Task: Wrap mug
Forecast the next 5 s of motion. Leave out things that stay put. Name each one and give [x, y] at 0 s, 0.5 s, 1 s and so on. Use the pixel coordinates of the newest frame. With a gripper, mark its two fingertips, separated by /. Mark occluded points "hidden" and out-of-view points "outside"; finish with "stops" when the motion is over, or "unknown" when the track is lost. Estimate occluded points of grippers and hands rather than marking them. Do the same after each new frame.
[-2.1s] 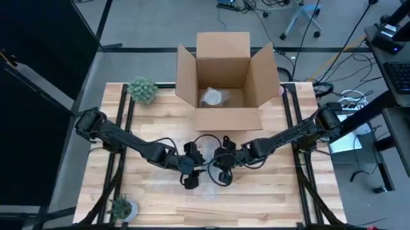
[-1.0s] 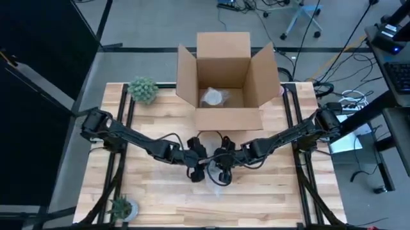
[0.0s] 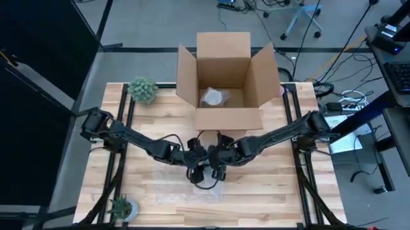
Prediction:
left gripper: [211, 161]/[210, 158] [207, 161]/[207, 159] [203, 162]/[203, 159] [202, 162]/[201, 157] [204, 162]/[202, 152] [209, 165]/[208, 157] stops
right gripper: [206, 160]/[206, 157] [203, 161]/[204, 158] [200, 163]/[201, 160] [200, 163]/[200, 160] [201, 162]/[202, 160] [204, 164]/[204, 162] [206, 160]/[206, 155] [207, 162]/[207, 155] [208, 162]/[208, 153] [212, 167]/[212, 157] [215, 177]/[214, 168]

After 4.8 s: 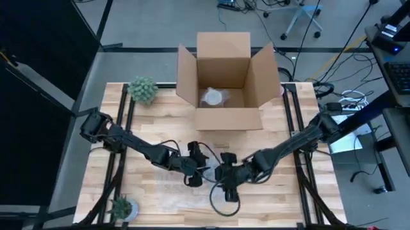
left gripper: [211, 168]/[209, 158] [210, 167]/[209, 157] [209, 168]/[208, 158] [210, 169]/[209, 159] [214, 173]/[214, 163] [216, 171]/[215, 161] [213, 169]/[212, 159] [206, 170]/[206, 160] [189, 170]/[187, 161] [170, 170]/[168, 161] [168, 171]/[167, 162]
right gripper: [216, 176]/[215, 167] [213, 178]/[213, 169] [215, 174]/[214, 165] [215, 175]/[216, 167] [223, 177]/[224, 170] [226, 176]/[227, 171] [223, 174]/[224, 170] [216, 170]/[216, 167] [213, 169]/[213, 166] stops

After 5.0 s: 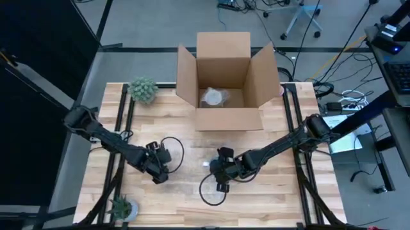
clear bubble wrap sheet: [192, 171] [192, 171] [192, 171] [192, 171] [193, 171] [194, 170] [199, 169] [204, 168] [210, 167] stops
left gripper: [168, 171]/[167, 162] [167, 171]/[165, 162] [166, 171]/[163, 162] [166, 166]/[162, 159] [171, 166]/[169, 163] [178, 168]/[177, 166] [189, 165]/[188, 163] [200, 165]/[199, 163] [210, 166]/[210, 164] [217, 167]/[216, 165] [217, 167]/[216, 165]

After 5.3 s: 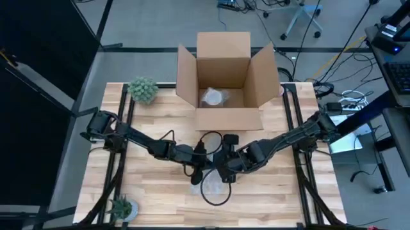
left gripper: [217, 167]/[216, 165] [217, 168]/[217, 166] [218, 169]/[217, 167] [220, 170]/[220, 167] [223, 170]/[222, 167] [222, 171]/[221, 167] [220, 173]/[220, 166] [218, 175]/[218, 165] [216, 175]/[217, 167] [215, 166]/[215, 159] [215, 161]/[215, 154]
right gripper: [214, 164]/[215, 157] [222, 173]/[224, 164] [220, 169]/[223, 162] [221, 169]/[223, 163] [222, 169]/[222, 164] [220, 167]/[221, 163] [218, 165]/[219, 162] stops

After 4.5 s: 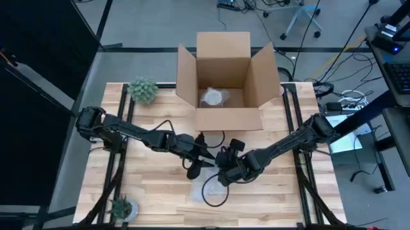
left gripper: [215, 166]/[215, 159] [215, 161]/[215, 154] [215, 159]/[215, 151] [214, 159]/[214, 152] [214, 160]/[214, 152] [213, 160]/[213, 152] [213, 160]/[213, 152] [213, 160]/[213, 151] [203, 178]/[206, 168] [206, 177]/[210, 167] [207, 177]/[212, 167]
right gripper: [216, 164]/[217, 160] [216, 164]/[218, 160] [217, 167]/[218, 160] [209, 174]/[210, 165] [205, 174]/[206, 165] [204, 174]/[206, 165] [204, 174]/[206, 165] [205, 174]/[206, 165] [205, 174]/[206, 165] [205, 174]/[206, 165] [211, 170]/[212, 161]

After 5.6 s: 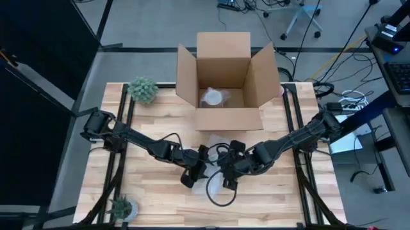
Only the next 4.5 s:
right gripper: [217, 165]/[220, 157] [218, 156]/[223, 147] [216, 156]/[220, 148] [211, 158]/[216, 150] [209, 161]/[213, 153] [215, 165]/[217, 155] [220, 168]/[220, 158] [221, 171]/[221, 161] [218, 176]/[221, 165] [229, 178]/[231, 165]

